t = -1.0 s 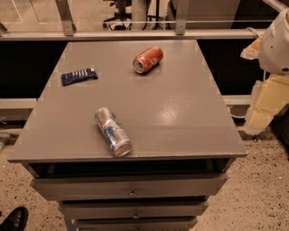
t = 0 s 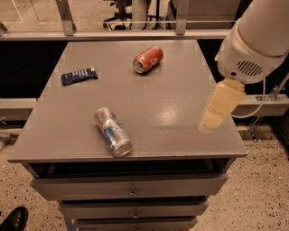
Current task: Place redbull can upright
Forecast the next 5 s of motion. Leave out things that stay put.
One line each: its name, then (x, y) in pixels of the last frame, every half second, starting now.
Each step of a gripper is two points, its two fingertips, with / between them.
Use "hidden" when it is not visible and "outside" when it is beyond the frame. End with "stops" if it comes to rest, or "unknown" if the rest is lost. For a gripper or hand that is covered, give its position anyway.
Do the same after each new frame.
silver and blue Red Bull can: (113, 132) (113, 132) (113, 132) (113, 132) (113, 132) (113, 131) (116, 122) (119, 104) (118, 76) (119, 73) (127, 78)
robot gripper with yellow fingers: (205, 131)/(206, 115) (159, 134)/(163, 118) (112, 137)/(121, 120) (100, 140)/(120, 121) (88, 142)/(119, 121) (89, 139)/(117, 122) (100, 126)/(116, 115) (101, 107)/(114, 98) (98, 78)/(108, 68) (100, 73)/(108, 63) (111, 74)/(117, 63)

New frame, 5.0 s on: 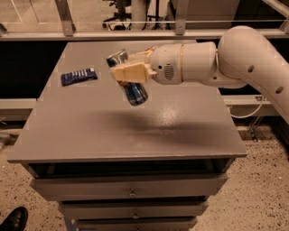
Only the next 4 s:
silver and blue Red Bull can: (127, 78) (125, 77) (130, 81) (137, 87) (140, 95) (142, 102) (142, 104) stops
robot gripper with yellow fingers: (111, 74)/(117, 63) (108, 74)/(115, 63) (115, 78)/(121, 66) (124, 86)/(130, 72) (127, 95)/(134, 80) (129, 101)/(136, 85) (134, 110)/(142, 86) (139, 120)/(151, 84) (144, 130)/(159, 83)

